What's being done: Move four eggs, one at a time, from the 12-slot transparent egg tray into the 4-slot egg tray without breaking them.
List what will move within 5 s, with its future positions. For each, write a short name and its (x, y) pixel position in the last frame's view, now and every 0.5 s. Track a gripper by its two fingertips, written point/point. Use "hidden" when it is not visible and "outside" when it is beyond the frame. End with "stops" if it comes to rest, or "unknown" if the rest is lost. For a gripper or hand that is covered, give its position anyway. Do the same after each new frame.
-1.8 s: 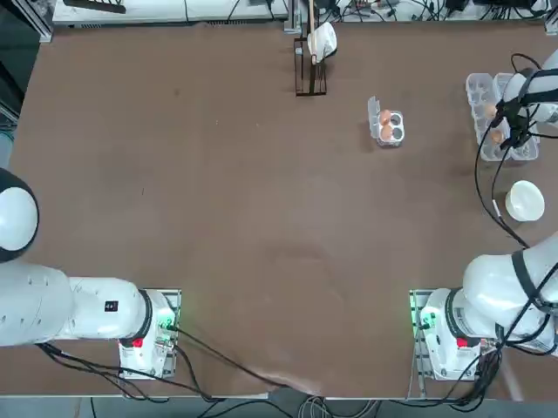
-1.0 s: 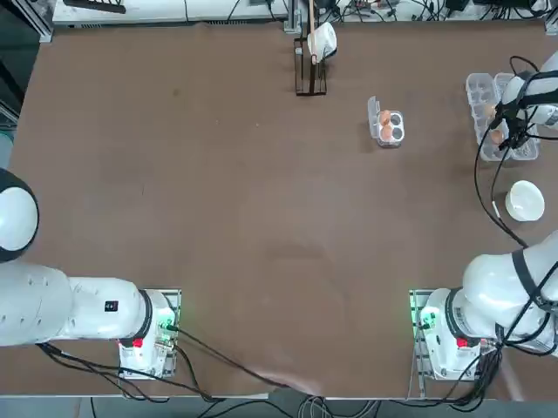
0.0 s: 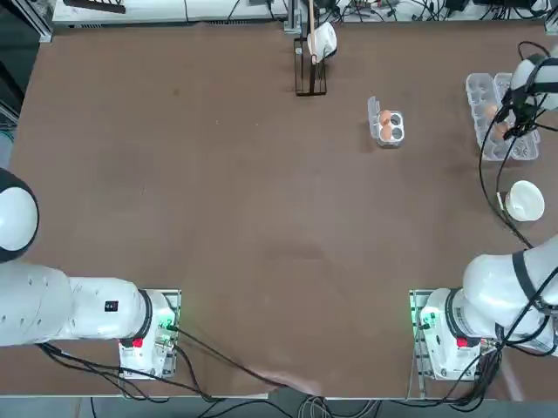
brown egg: (500, 131) (469, 121) (438, 111) (417, 112) (404, 118) (403, 124) (402, 126) (401, 127) (400, 127) (398, 129) (398, 132)
right gripper: (496, 122)/(505, 138) (465, 111)/(473, 129) (435, 101)/(442, 120) (414, 103)/(420, 122) (401, 109)/(406, 128) (401, 115)/(406, 134) (400, 116)/(405, 135) (399, 117)/(403, 136) (398, 117)/(402, 137) (398, 116)/(402, 138) (403, 102)/(410, 128)

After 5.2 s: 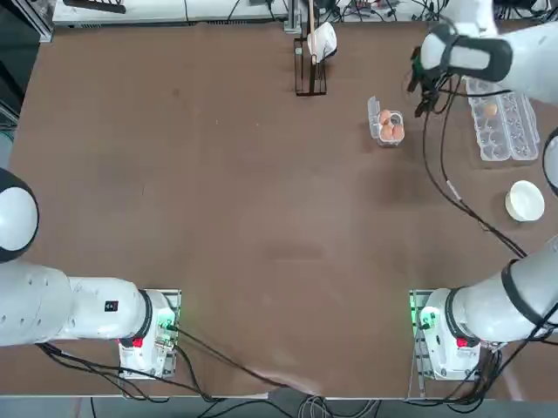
right gripper: (409, 91)/(417, 117) (452, 75)/(460, 100) (480, 77)/(488, 101) (486, 81)/(493, 104) (490, 89)/(500, 111) (488, 92)/(497, 114) (486, 95)/(495, 117) (486, 98)/(494, 120) (486, 100)/(493, 120) stops

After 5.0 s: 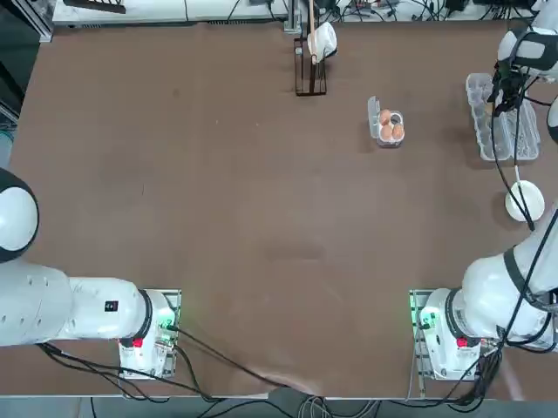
light brown egg: (491, 108) (496, 92) (478, 77) (451, 70) (428, 71) (411, 82) (401, 99) (393, 112) (394, 114) stops
right gripper: (488, 102)/(494, 117) (493, 84)/(500, 101) (476, 68)/(483, 85) (449, 61)/(456, 78) (426, 63)/(432, 79) (409, 74)/(415, 90) (400, 90)/(405, 106) (394, 103)/(398, 119) (395, 105)/(399, 121) (396, 106)/(401, 123) (398, 106)/(402, 125)

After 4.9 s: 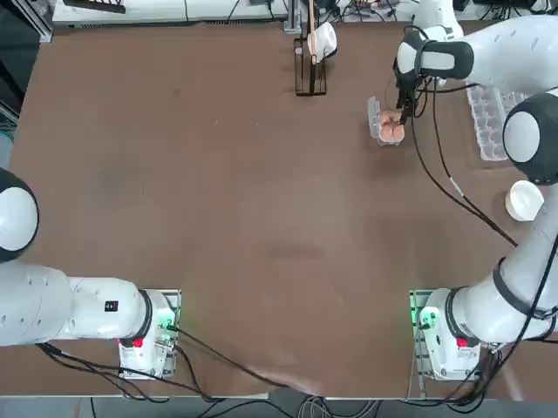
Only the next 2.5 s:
right gripper: (398, 107)/(402, 125) (398, 103)/(404, 125) (403, 86)/(410, 109) (419, 63)/(435, 84) (440, 45)/(464, 59) (457, 38)/(486, 44)

